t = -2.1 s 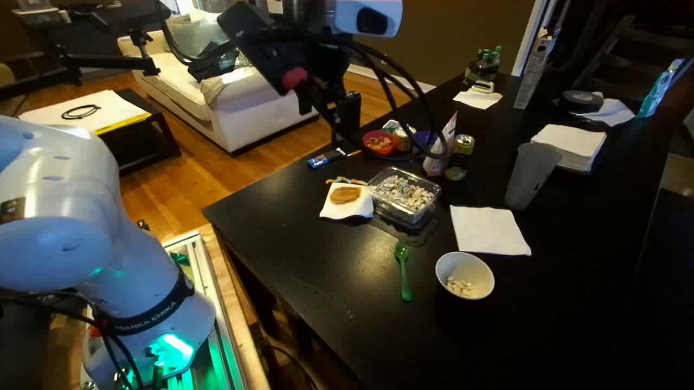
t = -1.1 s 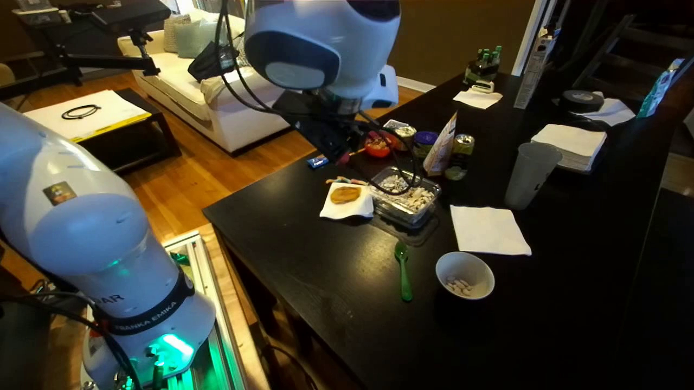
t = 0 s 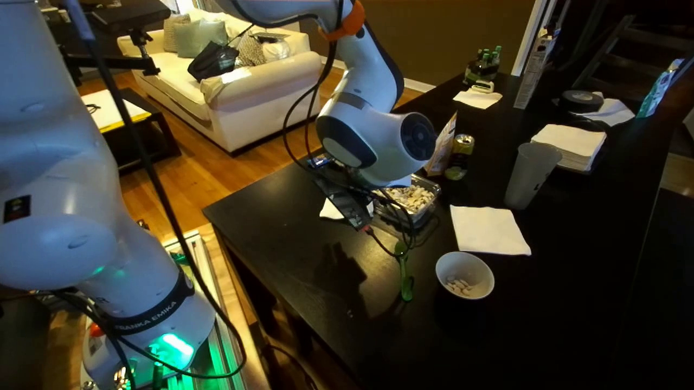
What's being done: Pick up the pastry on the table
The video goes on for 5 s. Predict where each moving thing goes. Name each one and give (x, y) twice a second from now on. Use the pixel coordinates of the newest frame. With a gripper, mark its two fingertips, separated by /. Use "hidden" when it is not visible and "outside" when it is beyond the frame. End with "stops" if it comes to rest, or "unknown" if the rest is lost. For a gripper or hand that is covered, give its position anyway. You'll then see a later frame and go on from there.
green plastic spoon: (403, 270) (403, 270) (403, 270) (403, 270) (403, 270) (402, 268) (399, 266) (392, 265) (385, 264) stops
gripper: (342, 196)/(334, 187) (347, 200)/(347, 199) (360, 215)/(359, 214) (372, 223)/(371, 222) (362, 219)/(362, 219) (354, 203)/(353, 203) (351, 196)/(351, 196) (345, 196)/(336, 183) (338, 189)/(322, 165) (347, 182)/(330, 157) (366, 204)/(351, 176)

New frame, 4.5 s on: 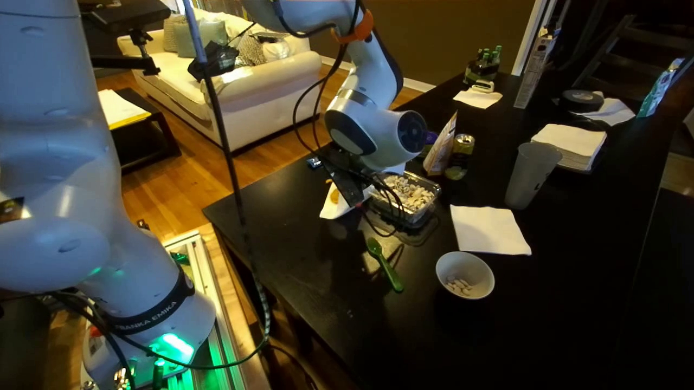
gripper: (349, 184)/(332, 158) (366, 206)/(351, 178) (377, 233)/(364, 204) (381, 243)/(367, 217) (386, 233)/(370, 208) (368, 221)/(352, 197) (360, 210)/(343, 186) (360, 210)/(343, 187) (361, 212)/(344, 189) (369, 210)/(352, 187) (379, 221)/(362, 196)

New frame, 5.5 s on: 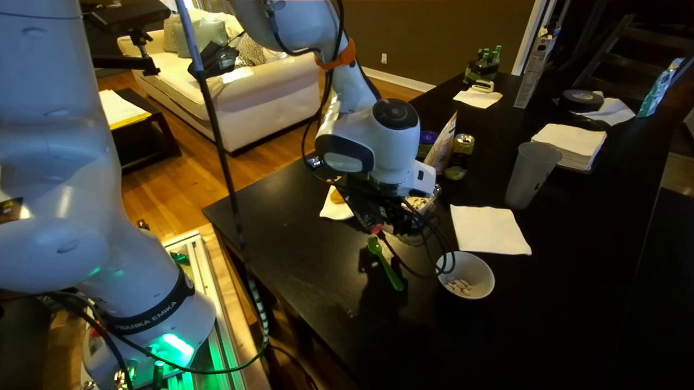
gripper: (396, 232)/(377, 208) (389, 231)/(369, 209) (381, 223)/(360, 202) (375, 221)/(355, 199) (386, 225)/(366, 204) (394, 229)/(373, 208) (389, 236)/(368, 215) (377, 221)/(356, 201) (366, 211)/(345, 190) (361, 212)/(342, 190) (357, 207)/(339, 185)

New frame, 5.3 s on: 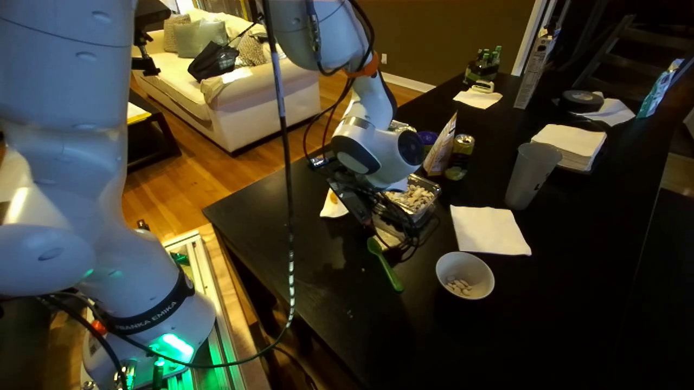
gripper: (355, 206)/(337, 184) (354, 205)/(335, 183) (354, 201)/(335, 182) (357, 200)/(338, 181) (352, 194)/(332, 176) (346, 189)/(326, 171) (345, 188)/(325, 168) (346, 190)/(332, 177) (340, 185)/(337, 183) stops

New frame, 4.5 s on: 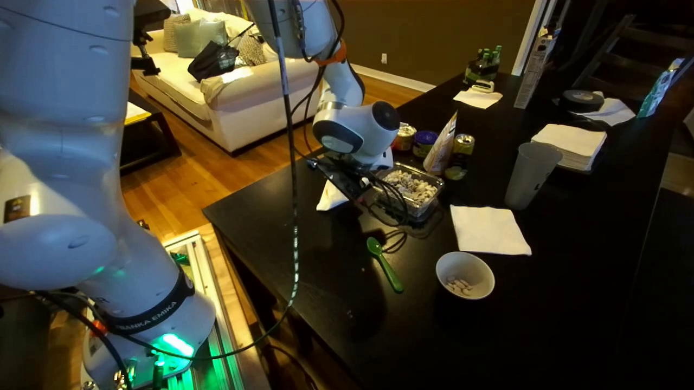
small white napkin: (342, 192) (342, 192) (340, 190) (338, 188) (337, 187) (337, 187) (337, 187) (337, 188) (337, 188) (336, 188) (329, 185)
gripper: (339, 187)/(339, 187) (339, 187)/(339, 187) (338, 187)/(338, 186) (337, 184)/(337, 184) (335, 183)/(335, 183) (336, 184)/(334, 183) (344, 188)/(330, 180) (349, 190)/(327, 180) (355, 199)/(332, 188) (351, 199)/(329, 186) (340, 193)/(323, 182)

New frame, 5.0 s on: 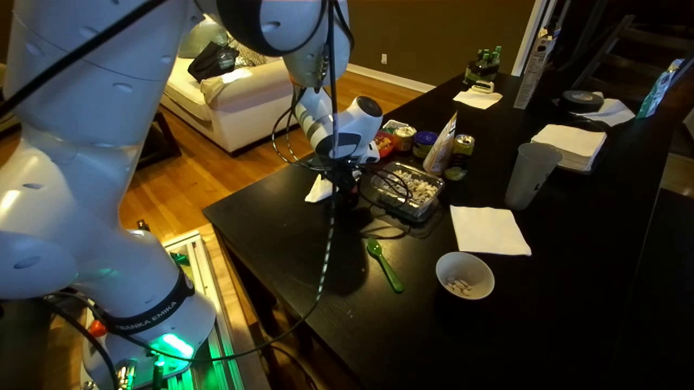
small white napkin: (329, 185) (328, 180) (329, 178) (328, 168) (355, 153) (382, 138) (423, 140) hidden hidden (510, 194) (517, 198)
gripper: (340, 193)/(323, 182) (333, 184)/(327, 179) (332, 179)/(332, 179) (331, 165)/(331, 165) (337, 145)/(337, 145) (340, 139)/(340, 139) (374, 147)/(374, 147) (433, 164)/(433, 164) (466, 184)/(466, 184) (478, 194)/(478, 194) (492, 198)/(492, 198)

